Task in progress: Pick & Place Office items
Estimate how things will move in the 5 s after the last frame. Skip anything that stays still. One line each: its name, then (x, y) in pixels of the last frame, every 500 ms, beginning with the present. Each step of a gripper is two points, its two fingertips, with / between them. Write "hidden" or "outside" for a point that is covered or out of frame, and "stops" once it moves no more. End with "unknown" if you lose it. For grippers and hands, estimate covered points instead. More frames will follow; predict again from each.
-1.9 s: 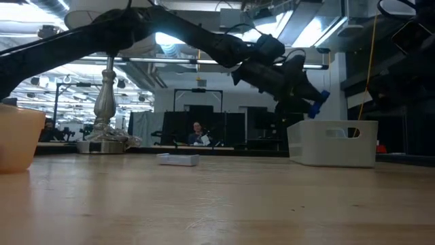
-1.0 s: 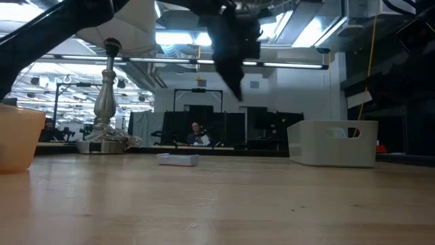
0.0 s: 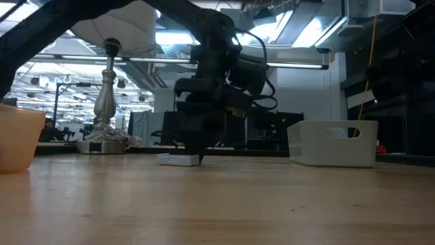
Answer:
small white box: (178, 160) (178, 160) (178, 160) (235, 123) (292, 85) (322, 97) (334, 104) (334, 91) (330, 76) hidden hidden
robot's left gripper: (197, 162)/(190, 152) (182, 175)/(171, 174) (184, 178)/(179, 180) (241, 138)/(246, 132) (298, 72)/(303, 63) (328, 97)/(333, 88) (329, 111)/(343, 89) (332, 106)/(344, 80) (328, 95)/(334, 65) (328, 96)/(334, 69) (298, 31)/(299, 4)
robot's right gripper: (409, 45)/(378, 63) (409, 50)/(379, 68) (405, 56)/(376, 73) (404, 57)/(376, 73) (397, 57)/(371, 74) (393, 56)/(369, 74) (392, 56)/(369, 73) (392, 51)/(368, 69) (392, 51)/(368, 69) (392, 50)/(368, 69) outside

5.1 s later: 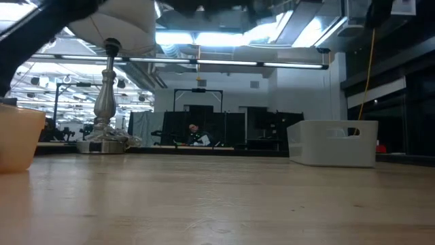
robot's left gripper: (287, 7)/outside outside outside outside (122, 29)/outside (123, 66)/(117, 40) (122, 72)/(116, 44) (122, 72)/(110, 55) (122, 86)/(111, 70) (122, 85)/(111, 69) (120, 53)/(102, 30)
robot's right gripper: outside outside outside outside outside outside/(391, 3) outside/(395, 26) outside/(418, 40) outside/(417, 65) outside/(417, 65) outside/(421, 52)

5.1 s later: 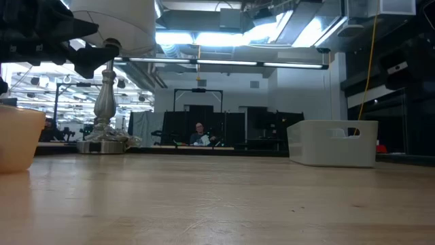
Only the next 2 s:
robot's right gripper: outside/(421, 40) outside/(421, 14) outside stops

